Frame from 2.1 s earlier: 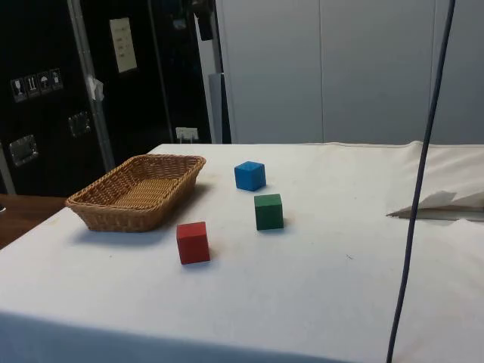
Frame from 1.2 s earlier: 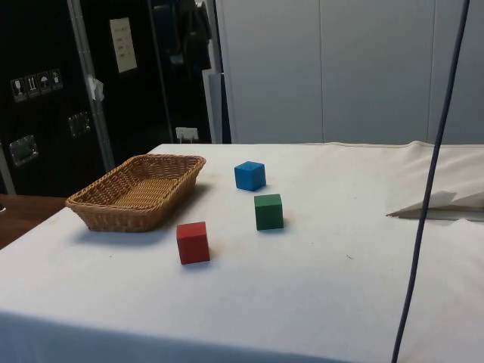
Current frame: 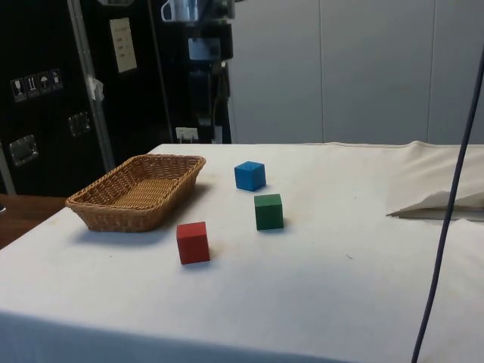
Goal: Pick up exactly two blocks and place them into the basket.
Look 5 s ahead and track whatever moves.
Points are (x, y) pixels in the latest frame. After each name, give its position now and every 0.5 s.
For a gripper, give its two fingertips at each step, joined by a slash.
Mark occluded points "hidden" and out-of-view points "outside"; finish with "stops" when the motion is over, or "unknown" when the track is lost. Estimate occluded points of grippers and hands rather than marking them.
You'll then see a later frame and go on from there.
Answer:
green block: (268, 212) (268, 212) (268, 212) (268, 212) (268, 212) (268, 212) (268, 212) (266, 209) (263, 203) (256, 194) (247, 181)
black two-finger gripper: (206, 138)/(217, 125) (224, 158)/(230, 141) (242, 177)/(242, 157) (256, 192)/(253, 170) (266, 203)/(262, 181) (273, 209)/(266, 187) (274, 220)/(266, 196) (271, 221)/(265, 203) (267, 216)/(262, 202) (261, 205)/(256, 191) (252, 192)/(249, 179)

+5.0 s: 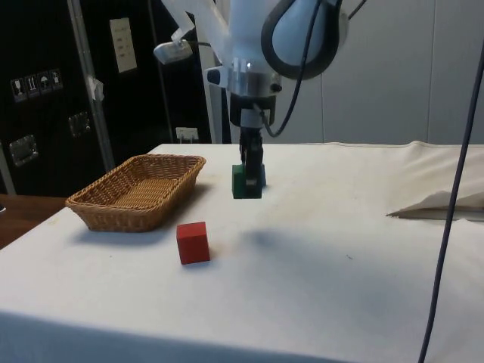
green block: (247, 181) (221, 160) (194, 138) (168, 126) (144, 137) (130, 160) (130, 176) (134, 186) (138, 196) stops
black two-finger gripper: (252, 192)/(249, 179) (224, 170)/(223, 158) (196, 147)/(197, 136) (170, 136)/(172, 125) (145, 148)/(148, 137) (129, 171)/(134, 159) (126, 188)/(135, 173) (127, 197)/(140, 179) (129, 205)/(146, 185) (131, 189)/(150, 170) (133, 166)/(154, 150)

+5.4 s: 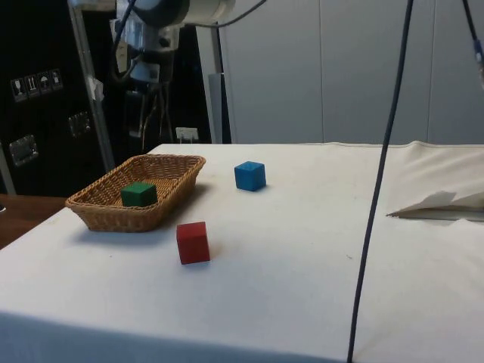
black two-finger gripper: (135, 148)/(157, 134) (140, 164)/(162, 148) (145, 180)/(167, 161) (155, 199)/(174, 178) (169, 223)/(183, 199) (176, 241)/(186, 215) (178, 251)/(186, 225) (181, 260)/(188, 232) (182, 262)/(188, 235) (183, 262)/(188, 238) (183, 261)/(188, 242)

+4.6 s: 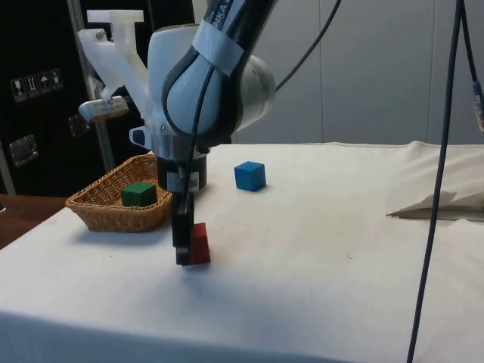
red block: (194, 244) (194, 247) (182, 223) (174, 196) (167, 172) (160, 161) (154, 149) (150, 148) (147, 147) (152, 148) (158, 152)
black two-finger gripper: (183, 262)/(188, 238) (183, 261)/(188, 243) (171, 236)/(177, 219) (163, 209)/(169, 193) (155, 184)/(161, 170) (148, 172)/(155, 159) (141, 159)/(149, 147) (139, 157)/(146, 146) (136, 155)/(144, 145) (142, 157)/(150, 147) (149, 161)/(157, 152)

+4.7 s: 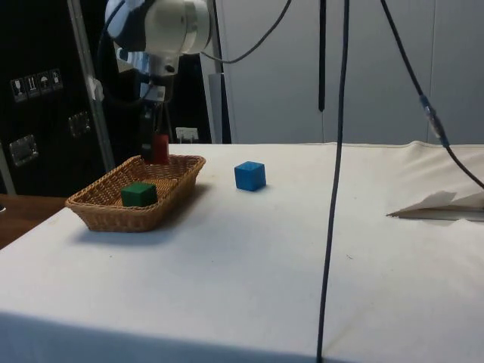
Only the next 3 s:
red block: (156, 149) (160, 154) (169, 172) stops
black two-finger gripper: (147, 158)/(154, 148) (151, 163)/(159, 154) (157, 174)/(166, 161) (158, 165)/(168, 152) (160, 150)/(170, 137) (164, 127)/(175, 117) (169, 112)/(179, 103)

